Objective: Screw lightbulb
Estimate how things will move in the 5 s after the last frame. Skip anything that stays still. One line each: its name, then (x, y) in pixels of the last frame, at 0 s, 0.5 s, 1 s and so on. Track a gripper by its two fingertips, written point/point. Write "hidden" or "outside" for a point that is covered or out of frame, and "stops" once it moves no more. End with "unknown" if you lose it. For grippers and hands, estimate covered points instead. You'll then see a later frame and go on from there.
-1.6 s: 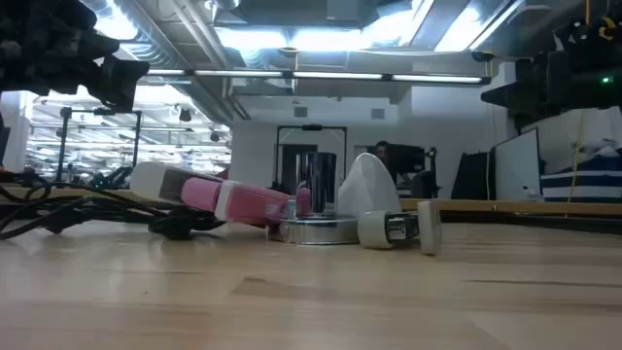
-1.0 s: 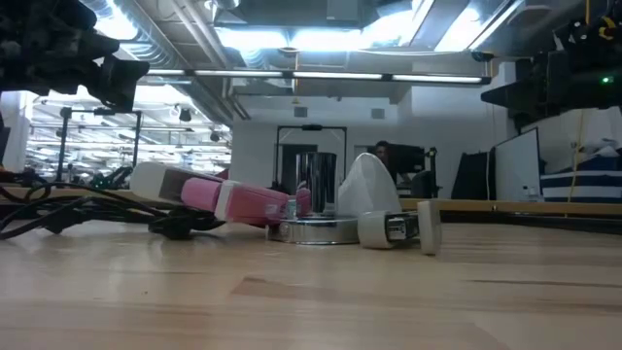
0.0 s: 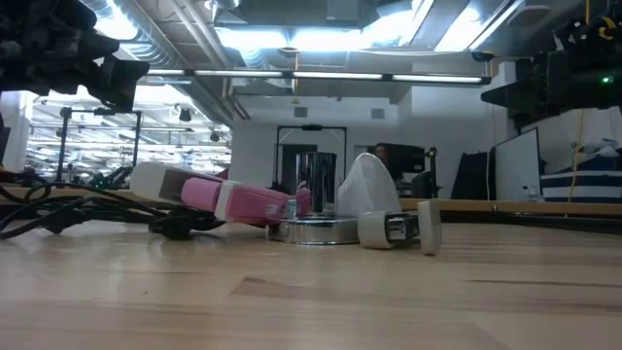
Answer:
pink and white stapler: (216, 196) (216, 196) (216, 196) (216, 196) (216, 196) (216, 196) (213, 203) (232, 206) (244, 206) (265, 176) (281, 159)
white stapler: (400, 228) (400, 228) (400, 228) (400, 228) (400, 228) (400, 228) (400, 228) (408, 229) (413, 229) (418, 229) (419, 229)
chrome lamp base: (315, 205) (315, 205) (315, 205) (315, 205) (315, 205) (315, 205) (318, 205) (336, 206) (349, 206) (358, 206) (360, 206)
black power cord: (107, 213) (107, 213) (107, 213) (107, 213) (107, 213) (107, 213) (105, 216) (138, 218) (156, 219) (173, 218) (180, 217)
robot's left gripper: (146, 70)/(117, 51) (152, 61)/(127, 43) outside (164, 11)/outside (215, 97)/(220, 71) (191, 177)/(209, 147) (170, 201)/(196, 168) (207, 219)/(231, 188) (234, 216)/(253, 193) (267, 170)/(279, 145) (286, 162)/(297, 140)

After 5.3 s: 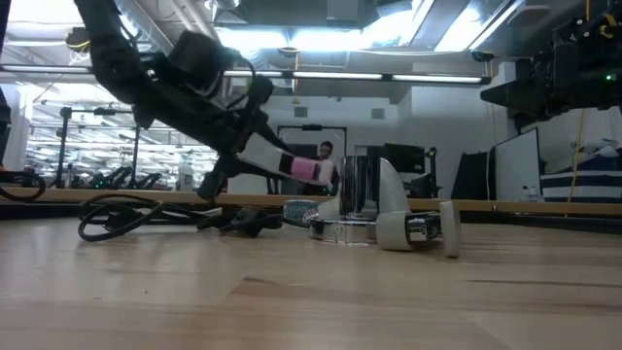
pink and white stapler: (288, 161) (258, 206) (255, 211) (262, 212) stops
white stapler: (419, 229) (419, 229) (419, 229) (419, 229) (419, 229) (419, 229) (419, 229) (419, 229) (428, 229) (463, 224) (501, 220)
robot's left gripper: (287, 173)/(295, 157) (243, 209)/(255, 198) (229, 221)/(249, 205) (251, 196)/(268, 174) (269, 155)/(279, 127) (287, 124)/(292, 93) (293, 118)/(298, 90) (291, 128)/(297, 103) (289, 135)/(295, 110) stops
robot's right gripper: (485, 84)/(485, 84) (485, 84)/(485, 84) (485, 84)/(485, 84) (485, 82)/(486, 86) (499, 81)/(486, 92) (477, 86)/(465, 94) (446, 125)/(427, 131) (454, 156)/(426, 161) (471, 200)/(450, 206) (507, 225)/(486, 226) (517, 199)/(508, 190)

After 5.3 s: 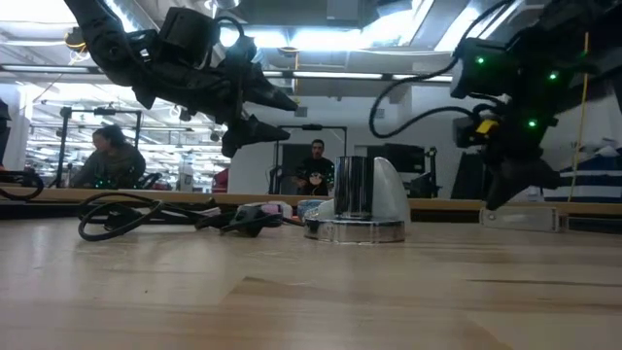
white light bulb: (366, 198) (366, 198) (366, 198) (366, 198) (348, 198) (328, 196) (326, 179) (340, 128) (359, 60) (361, 55) (356, 52)
robot's left gripper: (290, 134)/(296, 108) (290, 134)/(295, 110) (308, 151)/(312, 138) (340, 177)/(340, 170) (335, 186)/(331, 178) (327, 212)/(324, 204) (326, 210)/(326, 203) (344, 138)/(346, 126) (359, 89)/(357, 69) (361, 85)/(358, 63) (363, 85)/(361, 65)
robot's right gripper: (495, 197)/(490, 189) (452, 163)/(448, 159) (426, 124)/(420, 127) (446, 165)/(439, 167) (391, 182)/(388, 181) (359, 155)/(359, 157) (356, 143)/(355, 142) (402, 85)/(402, 84) (398, 98)/(399, 99) (390, 67)/(388, 73) (383, 57)/(383, 63)

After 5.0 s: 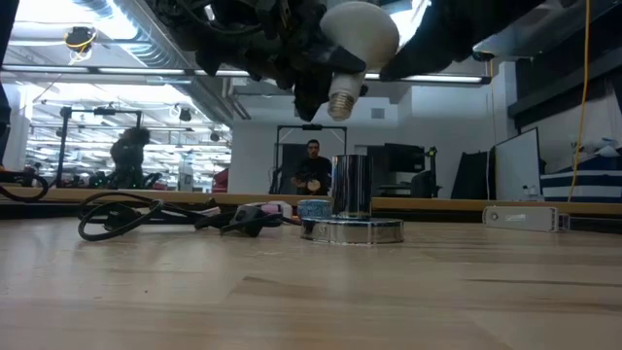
white light bulb: (356, 52) (342, 60) (286, 46) (229, 32) (246, 33) (309, 47) (340, 62) (342, 76) (348, 91) (351, 97) (351, 97)
robot's left gripper: (363, 85)/(361, 65) (345, 94)/(342, 72) (299, 60)/(296, 39) (222, 64)/(224, 44) (253, 71)/(257, 51) (336, 87)/(345, 67) (354, 102)/(364, 87) (354, 108)/(364, 95) (361, 122)/(372, 109) (361, 129)/(371, 122) (361, 131)/(371, 123)
robot's right gripper: (383, 57)/(383, 63) (413, 71)/(410, 74) (453, 17)/(449, 25) (477, 21)/(471, 28) (444, 38)/(439, 48) (417, 70)/(413, 79) (404, 34)/(404, 45) (404, 27)/(404, 39) (404, 28)/(404, 39) (404, 27)/(404, 38) (382, 18)/(381, 31)

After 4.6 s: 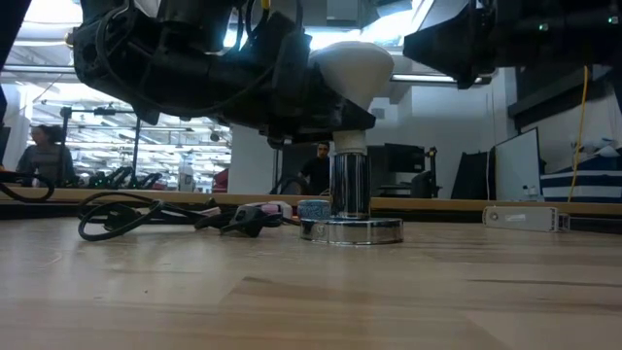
white light bulb: (351, 97) (351, 97) (351, 97) (350, 97) (350, 97) (348, 98) (346, 99) (348, 99) (346, 99) (344, 98) (338, 100)
chrome lamp base: (351, 206) (351, 206) (351, 206) (351, 206) (351, 206) (349, 206) (348, 206) (347, 206) (345, 206) (342, 205) (327, 205)
robot's left gripper: (361, 130)/(371, 123) (361, 131)/(371, 124) (361, 131)/(371, 124) (361, 132)/(371, 125) (360, 132)/(370, 125) (358, 141)/(369, 132) (352, 156)/(362, 150) (354, 153)/(364, 147) (353, 130)/(362, 124) (352, 133)/(361, 125) (348, 136)/(358, 129)
robot's right gripper: (404, 22)/(404, 34) (376, 16)/(376, 28) (368, 21)/(369, 32) (367, 49)/(368, 57) (358, 40)/(360, 50) (349, 29)/(351, 39) (350, 33)/(351, 43) (353, 41)/(354, 51) stops

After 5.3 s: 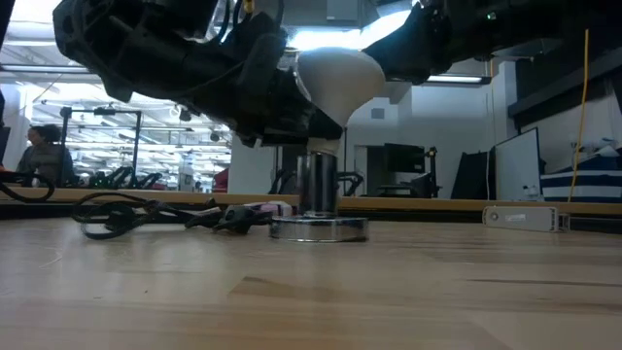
white light bulb: (334, 101) (333, 100) (328, 104) (323, 101) (321, 102) (319, 102) (323, 102) (328, 102) (332, 102) (339, 102) (340, 102)
chrome lamp base: (318, 204) (313, 204) (319, 204) (325, 204) (323, 204) (320, 204) (325, 204) (329, 204) (334, 205) stops
robot's left gripper: (330, 136)/(339, 130) (328, 136)/(336, 129) (329, 138)/(337, 131) (328, 147)/(337, 142) (319, 138)/(329, 132) (290, 127)/(296, 114) (309, 129)/(315, 115) (325, 130)/(333, 118) (336, 130)/(345, 120) stops
robot's right gripper: (354, 46)/(354, 55) (353, 42)/(354, 52) (341, 39)/(343, 49) (327, 40)/(329, 51) (328, 47)/(331, 56) (328, 47)/(331, 57) (327, 43)/(330, 53) (329, 49)/(331, 58) (329, 51)/(332, 61) (328, 47)/(330, 56) (363, 48)/(366, 52)

